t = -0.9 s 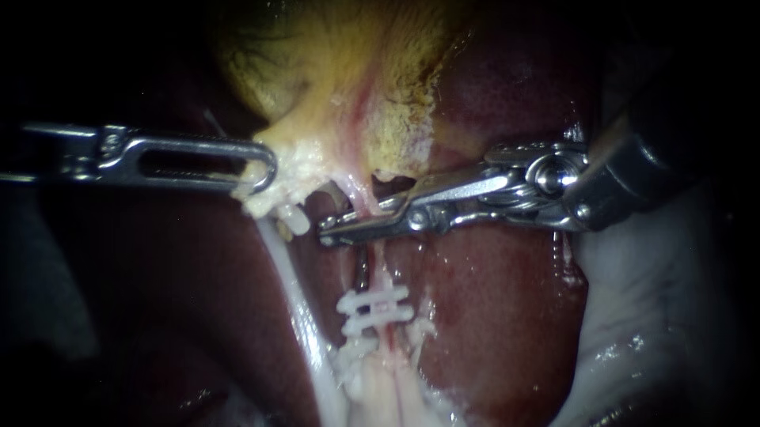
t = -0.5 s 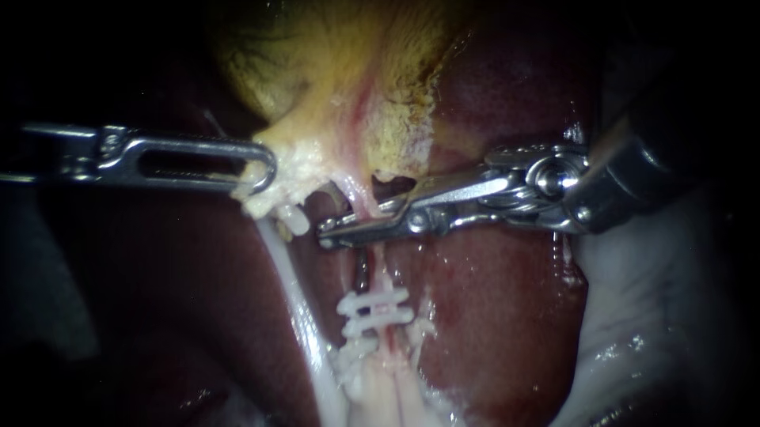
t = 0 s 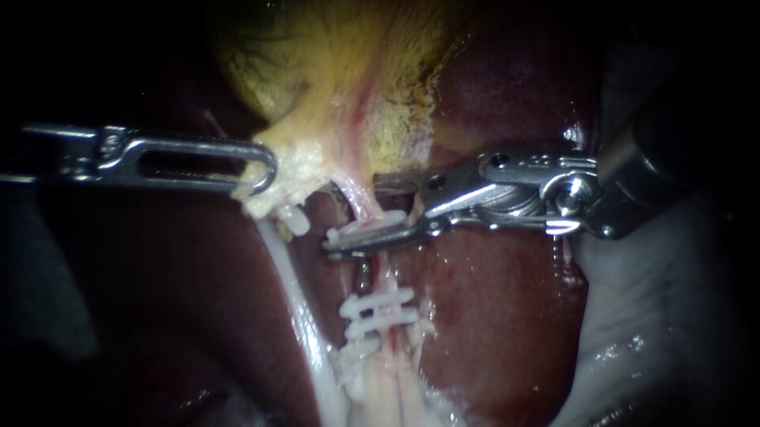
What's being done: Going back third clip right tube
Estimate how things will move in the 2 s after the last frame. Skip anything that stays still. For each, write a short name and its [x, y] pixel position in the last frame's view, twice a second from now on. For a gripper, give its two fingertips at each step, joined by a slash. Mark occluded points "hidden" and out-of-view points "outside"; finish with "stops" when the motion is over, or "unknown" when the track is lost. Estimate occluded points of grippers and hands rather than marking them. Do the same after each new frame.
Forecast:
white surgical clip: [366, 229] [353, 237] [355, 235] [355, 236] [364, 236]
left gripper: [274, 165]/[270, 173] [274, 166]/[270, 174] [275, 168]/[271, 177] [275, 170]/[271, 178] [288, 180]/[283, 189]
right gripper: [335, 193]/[327, 253] [334, 217]/[331, 282] [369, 195]/[357, 260] [422, 190]/[427, 261] [453, 194]/[459, 269]

